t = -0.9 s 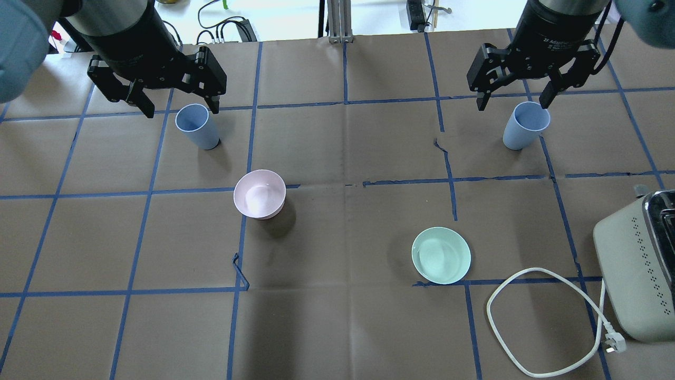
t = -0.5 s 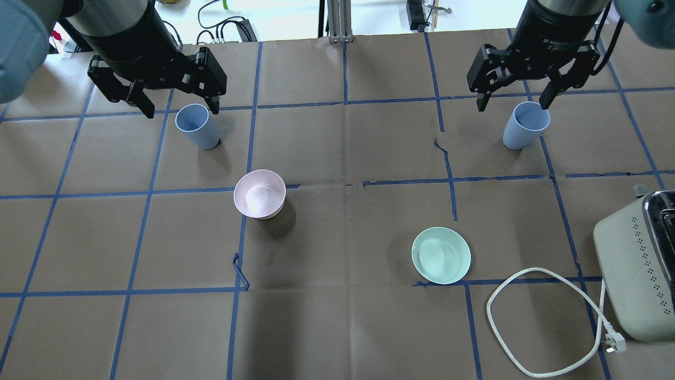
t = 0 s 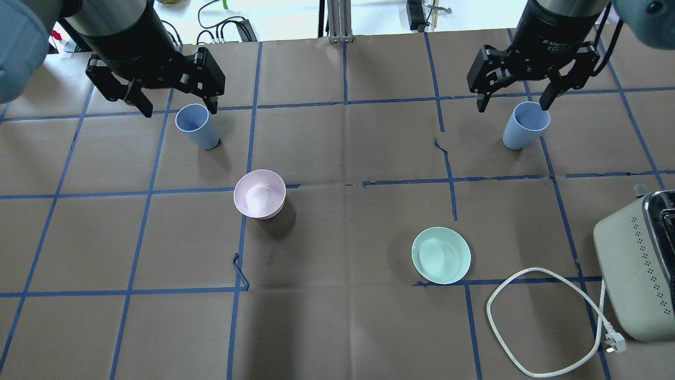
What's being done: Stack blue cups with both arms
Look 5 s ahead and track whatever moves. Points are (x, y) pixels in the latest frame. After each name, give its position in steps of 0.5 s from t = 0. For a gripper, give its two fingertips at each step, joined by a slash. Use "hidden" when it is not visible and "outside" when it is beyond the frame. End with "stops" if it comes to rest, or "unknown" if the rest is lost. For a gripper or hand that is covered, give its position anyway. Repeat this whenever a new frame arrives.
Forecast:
blue cup: (197, 127) (197, 127) (197, 127) (197, 127) (197, 127) (197, 127) (197, 127) (208, 120) (254, 109) (317, 110) (345, 113)
blue cup: (526, 126) (526, 126) (526, 126) (526, 126) (526, 126) (526, 126) (526, 127) (532, 115) (548, 88) (558, 72) (558, 74)
robot's left gripper: (156, 114)/(215, 110) (143, 109)/(201, 104) (130, 100)/(180, 96) (148, 99)/(191, 95) (170, 106)/(208, 103) (190, 119)/(224, 116) (202, 125)/(224, 124) (216, 120)/(217, 120) (268, 102)/(270, 102) (335, 103)/(337, 103) (347, 112)/(361, 111)
robot's right gripper: (481, 108)/(539, 107) (494, 94)/(550, 91) (564, 76)/(616, 66) (559, 81)/(602, 71) (536, 105)/(574, 100) (529, 124)/(566, 119) (534, 127)/(553, 125) (547, 117)/(548, 117) (571, 80)/(573, 80) (585, 66)/(587, 67) (584, 69)/(587, 69)

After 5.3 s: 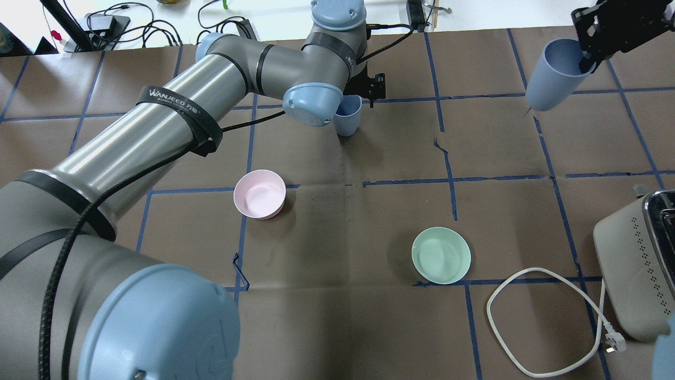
blue cup: (558, 75) (530, 61) (457, 50) (381, 59) (352, 76) (344, 87) (340, 93) (342, 95) stops
robot's left gripper: (335, 105)/(369, 103) (297, 89)/(342, 86) (205, 92)/(260, 89) (165, 122)/(221, 117) (154, 114)/(210, 107) stops
robot's right gripper: (583, 70)/(586, 70) (570, 63)/(573, 63) (478, 43)/(480, 43) (386, 57)/(388, 57) (370, 77)/(372, 77) (358, 85)/(360, 85) (356, 94)/(358, 94) (358, 93)/(360, 93) (352, 91)/(370, 93) (381, 61)/(422, 67) (451, 75)/(502, 77)

